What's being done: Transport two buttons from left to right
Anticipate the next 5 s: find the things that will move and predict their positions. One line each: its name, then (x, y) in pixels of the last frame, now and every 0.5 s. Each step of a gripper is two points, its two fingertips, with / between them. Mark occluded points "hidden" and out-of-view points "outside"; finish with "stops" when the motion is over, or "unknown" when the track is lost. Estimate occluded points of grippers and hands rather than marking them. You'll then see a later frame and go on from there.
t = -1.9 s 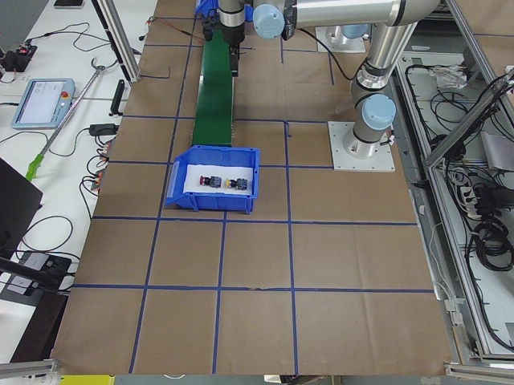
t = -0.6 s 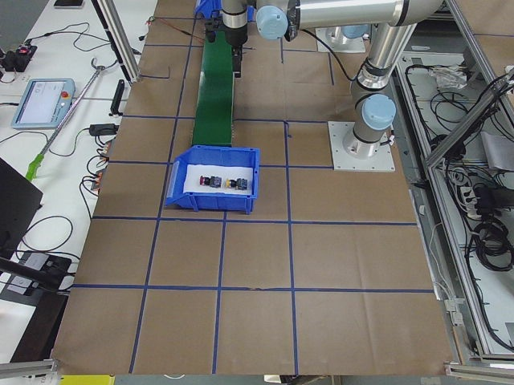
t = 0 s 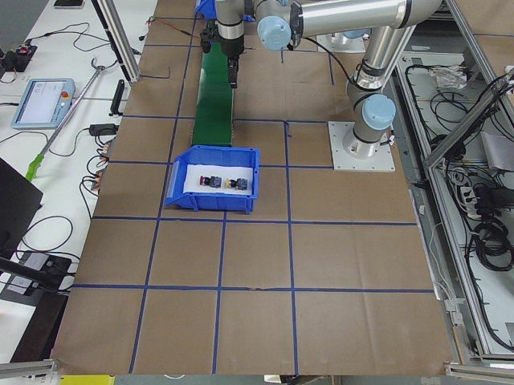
yellow push button: (236, 184) (236, 184) (236, 184) (236, 184) (236, 184) (236, 184) (236, 184) (235, 182) (234, 178) (232, 174) (226, 161)
robot's left gripper: (234, 88)/(236, 70) (235, 126)/(238, 106) (238, 152)/(240, 131) (231, 166)/(233, 145) (229, 179)/(231, 158) (232, 187)/(233, 167) (232, 192)/(233, 172) (232, 193)/(233, 174) (233, 189)/(233, 180) (229, 181)/(229, 174) (222, 168)/(222, 161)

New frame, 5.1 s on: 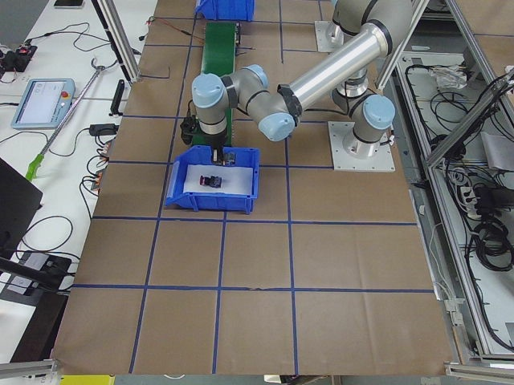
yellow push button: (224, 158) (221, 145) (217, 132) (214, 119) (213, 116) (212, 113) (213, 109) hidden hidden hidden hidden
robot's left gripper: (219, 163)/(220, 155) (209, 128)/(209, 121) (208, 118)/(209, 112) (211, 121)/(211, 116) (207, 122)/(207, 112) (199, 113)/(199, 97) (203, 99)/(203, 82) (200, 122)/(203, 103) (205, 159)/(209, 138) (207, 175)/(210, 153) (209, 183)/(212, 163)

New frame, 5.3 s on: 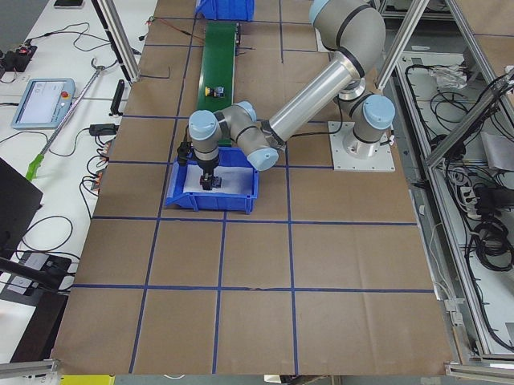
yellow push button: (214, 91) (215, 88) (215, 84) (215, 81) hidden hidden hidden hidden hidden hidden hidden
red push button: (210, 181) (210, 182) (210, 184) (205, 177) (201, 163) (199, 144) (202, 134) (206, 123) (208, 118) (209, 124) (209, 125)
robot's left gripper: (210, 188)/(213, 168) (211, 191)/(214, 172) (209, 188)/(211, 179) (205, 184)/(206, 176) (201, 168)/(203, 160) (197, 148)/(200, 139) (197, 121)/(199, 113) (207, 112)/(209, 105) (208, 125)/(210, 118) (208, 130)/(210, 123) (208, 130)/(210, 122)

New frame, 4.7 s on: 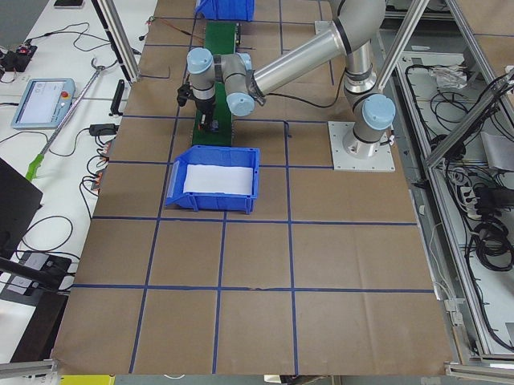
yellow push button: hidden hidden hidden (218, 52) (218, 49) (218, 46) (218, 43) (218, 40) (218, 38) hidden hidden
red push button: (209, 125) (209, 124) (209, 121) (210, 117) (210, 114) (210, 110) (211, 107) (211, 103) (211, 100) (212, 97) (212, 93)
robot's left gripper: (208, 130)/(210, 123) (205, 132)/(209, 118) (199, 117)/(203, 100) (213, 84)/(215, 66) (231, 76)/(232, 59) (239, 77)/(240, 60) stops
robot's right gripper: outside outside outside (235, 1)/outside (219, 15)/(220, 4) (215, 24)/(217, 13) (216, 30)/(217, 21) (217, 35)/(219, 26) (219, 42)/(221, 33) (220, 38)/(220, 33) outside

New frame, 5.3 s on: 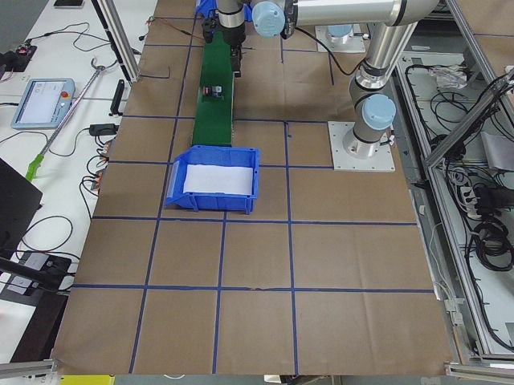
red push button: (212, 91) (212, 89) (213, 86) (213, 83) (213, 80) (214, 77) (214, 74) (214, 70) (214, 66) (215, 63) (215, 60)
robot's right gripper: outside outside outside (242, 4)/(241, 1) (242, 4)/outside outside outside outside (228, 5)/outside stops

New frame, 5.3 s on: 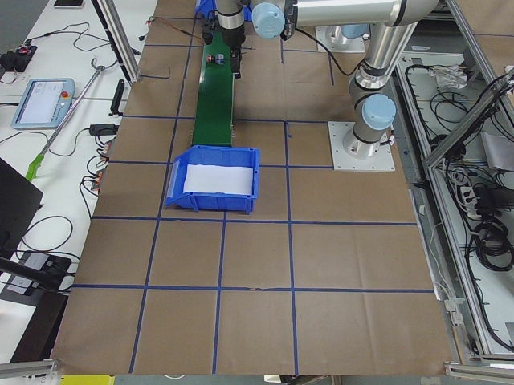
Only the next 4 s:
red push button: (215, 59) (215, 56) (216, 53) (216, 49) (216, 46) (216, 44) hidden hidden hidden
robot's right gripper: (227, 5)/outside (227, 7)/outside (222, 20)/(225, 9) (215, 29)/(218, 19) (213, 38)/(216, 28) (217, 43)/(220, 33) (222, 45)/(223, 40) (217, 21)/(218, 16) outside

